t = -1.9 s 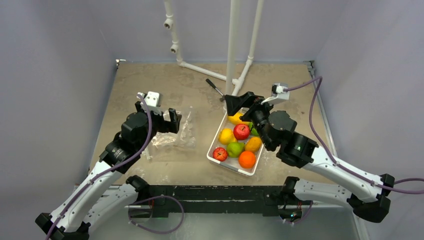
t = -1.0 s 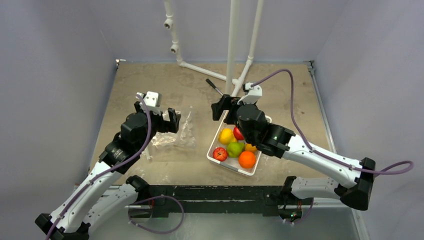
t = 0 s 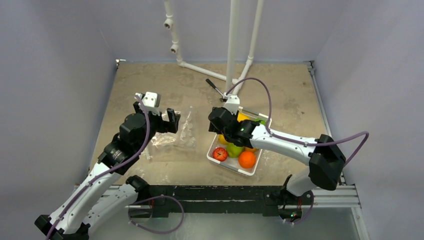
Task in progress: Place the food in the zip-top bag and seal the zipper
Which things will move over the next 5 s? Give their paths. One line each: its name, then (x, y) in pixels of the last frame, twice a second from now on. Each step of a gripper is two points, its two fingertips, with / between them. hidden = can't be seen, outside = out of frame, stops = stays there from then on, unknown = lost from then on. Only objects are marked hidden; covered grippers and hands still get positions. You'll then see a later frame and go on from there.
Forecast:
white plastic basket: (240, 141) (240, 141) (245, 138) (250, 136) (250, 139) (245, 140) (242, 137) stops
green pear: (235, 149) (235, 149) (241, 147) (247, 147) (247, 150) (244, 152) (242, 149) stops
small red-orange apple: (220, 154) (220, 154) (227, 154) (235, 156) (237, 161) (234, 163) stops
round orange: (247, 160) (247, 160) (255, 156) (262, 154) (263, 155) (260, 155) (258, 151) stops
yellow pear: (227, 137) (227, 137) (230, 136) (234, 138) (233, 143) (229, 145) stops
yellow mango: (238, 119) (238, 119) (241, 117) (243, 116) (237, 121) (229, 122) (225, 121) hidden hidden hidden (225, 121)
small green watermelon: (258, 128) (258, 128) (260, 122) (262, 119) (256, 120) (248, 121) (246, 118) stops
golden-brown oval fruit: (254, 145) (254, 145) (258, 141) (261, 138) hidden hidden hidden hidden (253, 135) hidden hidden
robot's left gripper: (159, 110)/(179, 114) (159, 110)/(179, 115) (160, 110)/(180, 115) (160, 110)/(180, 115) (159, 110)/(179, 115) (159, 110)/(179, 115) (156, 111)/(177, 115) (145, 110)/(167, 111) (140, 111)/(161, 110) stops
robot's right gripper: (212, 122)/(223, 124) (214, 125)/(223, 126) (220, 128)/(221, 128) (227, 130)/(227, 130) (225, 139)/(225, 139) (219, 141)/(219, 141) (211, 135)/(220, 134) (197, 116)/(213, 115) (182, 114)/(202, 112) (176, 123)/(194, 121) (183, 124)/(189, 123)

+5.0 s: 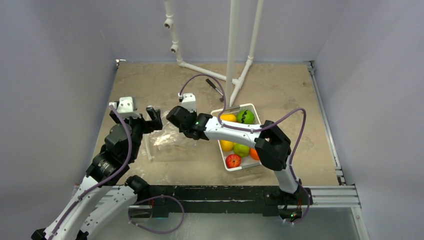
clear zip-top bag: (171, 135) (180, 126) (189, 118) (199, 108) (208, 95) (210, 89) (209, 92) (208, 95) (206, 98) (202, 98) (198, 99)
robot's left gripper: (137, 111)/(158, 109) (135, 111)/(157, 109) (135, 111)/(156, 108) (142, 113)/(162, 111) (159, 124)/(175, 123) (175, 124)/(187, 125) (181, 119)/(189, 126) (185, 116)/(190, 126) (186, 114)/(190, 123) (187, 114)/(189, 119) (182, 115)/(182, 115)
robot's right gripper: (183, 124)/(189, 123) (188, 124)/(188, 124) (194, 109)/(194, 109) (211, 101)/(211, 101) (228, 89)/(228, 89) (236, 84)/(236, 84) (243, 83)/(243, 83) (240, 89)/(240, 89) (239, 93)/(239, 93) (236, 95)/(236, 95) (232, 95)/(232, 95)

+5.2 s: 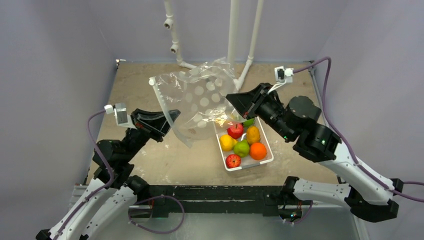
clear zip-top bag: (196, 99) (185, 102) (175, 103) (171, 106) (169, 107) (167, 108) (163, 111) (165, 116) (167, 120) stops
robot's left gripper: (179, 110)/(179, 110) (169, 104)/(169, 104) (164, 96)/(164, 96) (163, 98)/(163, 98) (160, 97)/(160, 97) (157, 98)/(157, 98) (151, 97)/(151, 97) (164, 102)/(164, 102) (168, 111)/(168, 111) stops
robot's right gripper: (227, 95)/(228, 95) (212, 95)/(225, 96) (206, 97)/(221, 98) (190, 96)/(205, 95) (170, 97)/(184, 96) (164, 99)/(172, 98) (171, 106)/(171, 106) (187, 117)/(187, 117) (188, 121)/(191, 121) (192, 112)/(203, 112) (212, 118)/(226, 121)

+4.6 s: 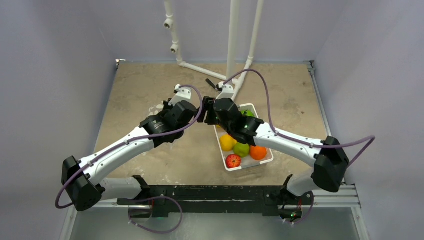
green pear: (242, 149) (242, 149) (242, 149) (242, 149) (242, 149) (241, 149) (239, 142) (231, 127) (214, 111) (198, 110) (189, 116)
robot's right gripper: (196, 111)/(207, 112) (217, 123)/(230, 126) (230, 138)/(245, 142) (231, 141)/(249, 146) (232, 145)/(249, 150) (234, 148)/(247, 152) (234, 143)/(246, 147) (226, 126)/(239, 130) (211, 111)/(223, 113) (194, 113)/(206, 112) (185, 119)/(196, 118)

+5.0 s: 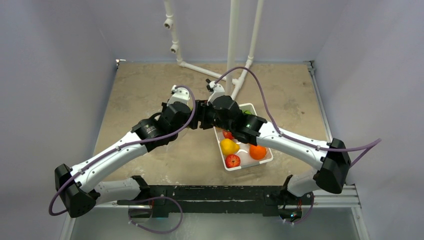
green pear: (189, 117) (191, 129) (191, 129) (198, 120) (194, 125) (187, 127) (181, 129) (174, 130) (171, 132) stops
robot's right gripper: (185, 120)/(196, 118) (187, 131)/(198, 130) (188, 132)/(199, 131) (195, 123)/(207, 122) (190, 129)/(201, 128) (184, 128)/(195, 126) (180, 131)/(191, 129) (175, 131)/(193, 129) (183, 124)/(201, 123) (205, 131)/(224, 132) (223, 138)/(240, 143)

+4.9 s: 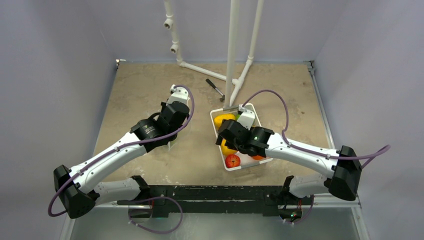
dark red apple: hidden hidden (231, 131) hidden (232, 135) (232, 135) (232, 136) (231, 136) (232, 136) (230, 124) (215, 115)
robot's right gripper: (219, 138)/(237, 143) (227, 135)/(243, 140) (223, 139)/(238, 143) (224, 140)/(236, 143) (231, 141)/(235, 142) (224, 133)/(242, 138) (226, 126)/(244, 132) (224, 127)/(240, 131) (228, 131)/(239, 133) (228, 119)/(238, 122) (205, 113)/(215, 114)

